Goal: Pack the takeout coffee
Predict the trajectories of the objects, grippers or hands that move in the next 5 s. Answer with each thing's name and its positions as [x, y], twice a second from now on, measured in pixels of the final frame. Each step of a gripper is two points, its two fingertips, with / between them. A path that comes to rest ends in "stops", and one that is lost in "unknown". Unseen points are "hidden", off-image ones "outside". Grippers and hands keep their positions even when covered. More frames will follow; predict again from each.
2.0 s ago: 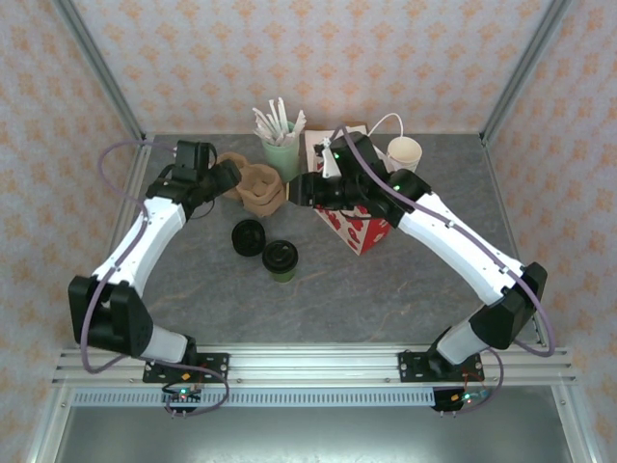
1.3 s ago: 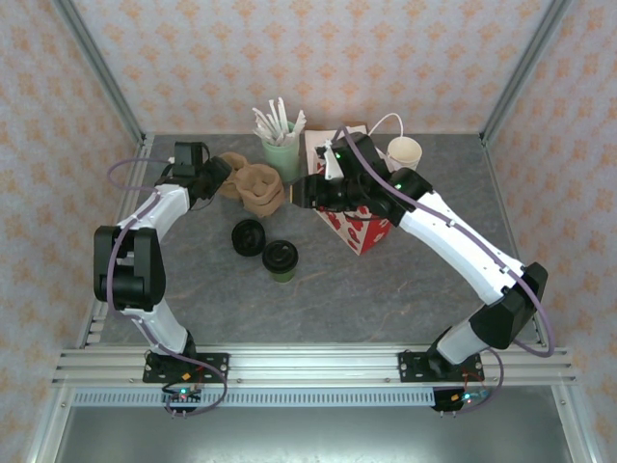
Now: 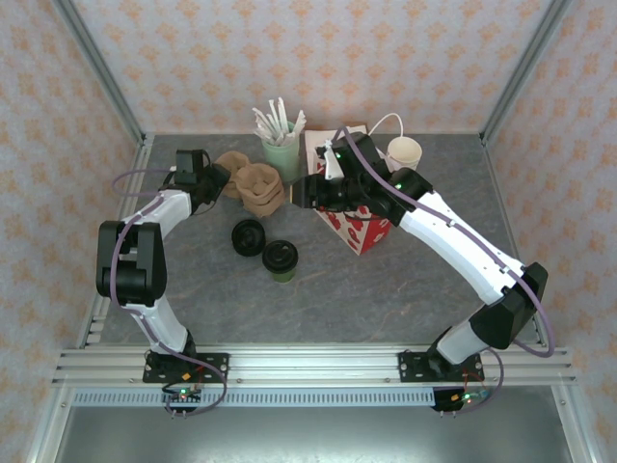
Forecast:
brown pulp cup carrier: [250, 177] [250, 177] [250, 177] [250, 175] [249, 174] [246, 172] [245, 172] [245, 173] [251, 171] [262, 164] [272, 161]
robot's left gripper: [219, 185]/[225, 175] [217, 182]/[224, 172] [218, 179]/[223, 171] [220, 172]/[222, 168] [222, 169]/[222, 169] [222, 167]/[222, 166] [216, 150]/[216, 150] [214, 149]/[214, 149] [225, 136]/[225, 136] [247, 129]/[247, 129] [264, 133]/[264, 133]
robot's right gripper: [293, 197]/[307, 199] [293, 197]/[307, 199] [293, 199]/[307, 201] [292, 200]/[306, 202] [292, 199]/[306, 200] [293, 198]/[307, 199] [298, 191]/[312, 192] [297, 188]/[310, 189] [304, 178]/[316, 182] [305, 170]/[316, 175] [303, 172]/[315, 170]

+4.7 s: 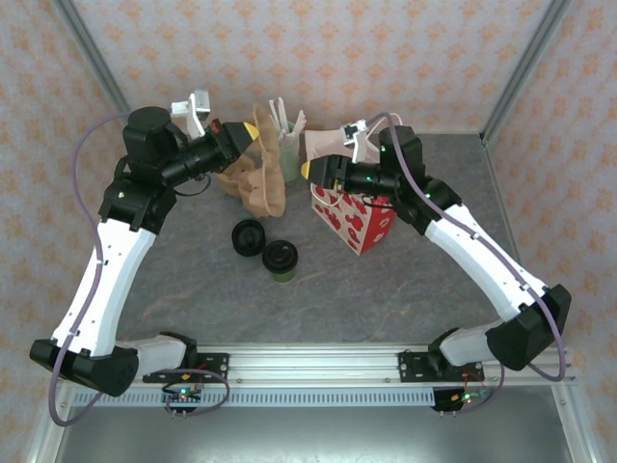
brown pulp cup carrier: [267, 161] [276, 162] [285, 162] [292, 162] [300, 174] [311, 185] [317, 198] [318, 200] stops
robot's left gripper: [255, 131]/[256, 131] [268, 132]/[268, 132] [280, 132]/[280, 132] [278, 131]/[278, 131] [257, 134]/[272, 133] [304, 170]/[318, 191] [307, 187]/[316, 213] [313, 191]/[319, 215] [318, 193]/[323, 214] [321, 194]/[326, 214] [323, 197]/[326, 211]
robot's right gripper: [303, 170]/[314, 172] [298, 174]/[310, 171] [286, 183]/[293, 180] [294, 186]/[296, 185] [311, 194]/[313, 193] [325, 206]/[327, 205] [332, 214]/[333, 213] [331, 216]/[333, 215] [333, 218]/[335, 217] [335, 218]/[338, 217] [337, 219]/[340, 218]

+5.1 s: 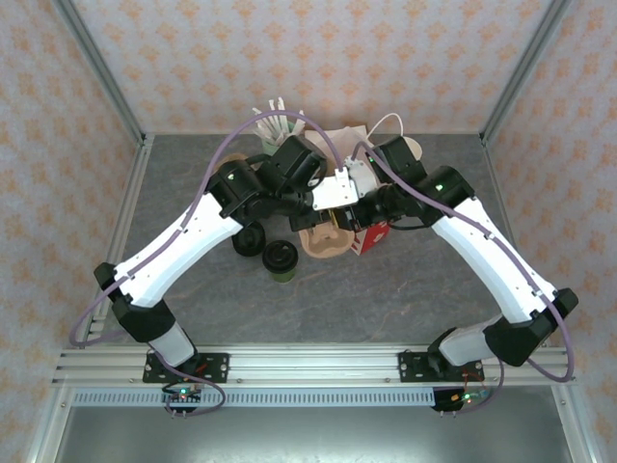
brown pulp cup carrier: [320, 203] [310, 199] [308, 200] [308, 196] [310, 193] [310, 192] [309, 191] [311, 184] [312, 176] [315, 172] [319, 169]
robot's left gripper: [323, 197]/[326, 211] [313, 193]/[317, 206] [314, 195]/[319, 206] [316, 189]/[322, 200] [316, 185]/[324, 202] [314, 184]/[323, 203] [316, 187]/[323, 201] [313, 179]/[320, 190] [312, 175]/[320, 184] [313, 170]/[323, 178] [315, 167]/[324, 175]
robot's right gripper: [336, 219]/[341, 217] [337, 221]/[350, 214] [337, 220]/[354, 214] [339, 223]/[353, 218] [347, 219]/[350, 218] [349, 218]/[352, 217] [347, 220]/[357, 216] [397, 172]/[410, 173] [395, 152]/[413, 155] [385, 156]/[404, 156] [383, 162]/[388, 162]

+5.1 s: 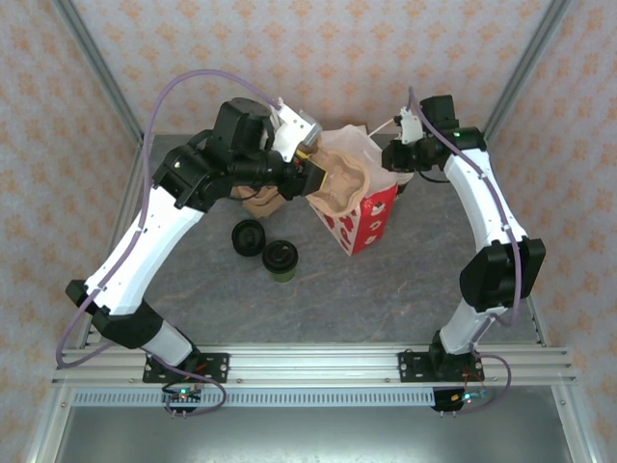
brown pulp cup carrier: [320, 169] [342, 176] [351, 193] [349, 209] [347, 208] [349, 212] [355, 219] [355, 222] [352, 225] [350, 229] [351, 235]
red and white paper bag: [351, 193] [348, 207] [355, 218] [357, 222] [352, 224] [351, 225] [356, 224] [357, 226] stops
robot's left gripper: [316, 166]/[325, 174] [338, 174]/[345, 181] [345, 189]/[351, 196] [345, 209]/[350, 215] [336, 205]/[342, 212] [339, 206]/[346, 214] [345, 213]/[352, 222] [342, 213]/[349, 224] [343, 215]/[348, 226] [342, 219]/[347, 230] [338, 224]/[343, 236]
robot's right gripper: [383, 162]/[386, 162] [378, 184]/[379, 184] [385, 197]/[386, 197] [385, 201]/[386, 201] [382, 206]/[382, 205] [380, 208]/[380, 207] [384, 212]/[384, 212] [386, 211]/[387, 210] [385, 207]/[386, 207] [382, 210]/[383, 210] [385, 212]/[385, 212]

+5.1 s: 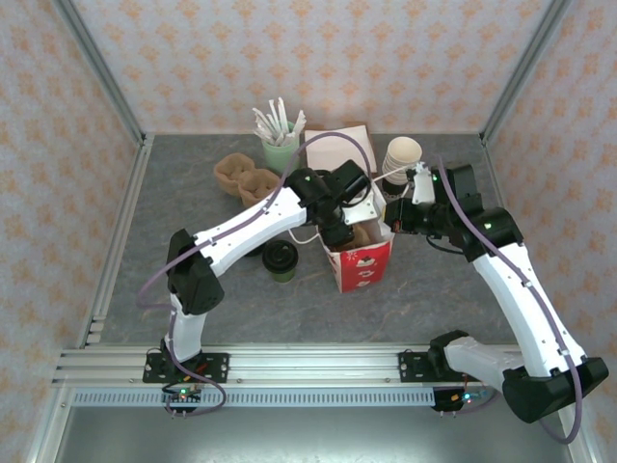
robot's left gripper: [339, 226]/[343, 237] [336, 229]/[340, 241] [335, 228]/[340, 243] [334, 221]/[343, 247] [338, 208]/[348, 238] [338, 179]/[355, 211] [292, 149]/[324, 175] [251, 192]/[284, 209] [253, 229]/[287, 244] [257, 242]/[292, 252] [264, 250]/[298, 259]
robot's right gripper: [385, 214]/[385, 214] [384, 217]/[385, 217] [384, 218]/[384, 218] [384, 219]/[384, 219] [384, 218]/[385, 218] [386, 216]/[386, 216] [382, 210]/[389, 213] [381, 202]/[402, 207] stops

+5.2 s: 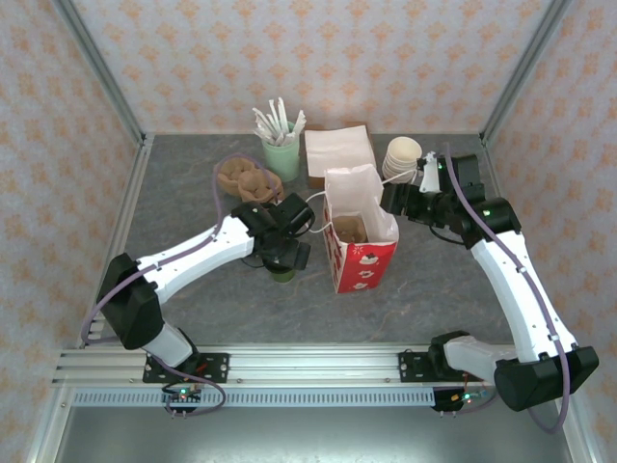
brown pulp cup carrier: [352, 240] [352, 240] [352, 240] [352, 240] [352, 240] [352, 240] [344, 239] [331, 237] [315, 238] [308, 239] [308, 240]
red and white paper bag: [359, 230] [359, 230] [359, 230] [359, 230] [359, 230] [359, 230] [347, 228] [331, 227] [316, 228] stops
green coffee cup with black lid: [281, 260] [281, 260] [281, 260] [281, 260] [279, 254] [277, 239] [268, 213] [265, 192] [277, 191] [292, 189] [306, 193]
robot's left gripper: [265, 250]/[297, 259] [265, 251]/[294, 258] [265, 254]/[293, 260] [267, 255]/[292, 260] [268, 254]/[291, 258] [261, 233]/[286, 237] [241, 208]/[269, 213] [233, 190]/[262, 195] [245, 185]/[274, 191] [268, 184]/[295, 190] [284, 184]/[310, 191]
robot's right gripper: [384, 199]/[405, 205] [384, 200]/[405, 205] [384, 200]/[405, 205] [384, 200]/[405, 206] [384, 201]/[404, 206] [378, 205]/[392, 210] [368, 203]/[373, 204] [353, 201]/[354, 201] [334, 202]/[334, 203] [330, 200]/[343, 206] [352, 186]/[369, 191]

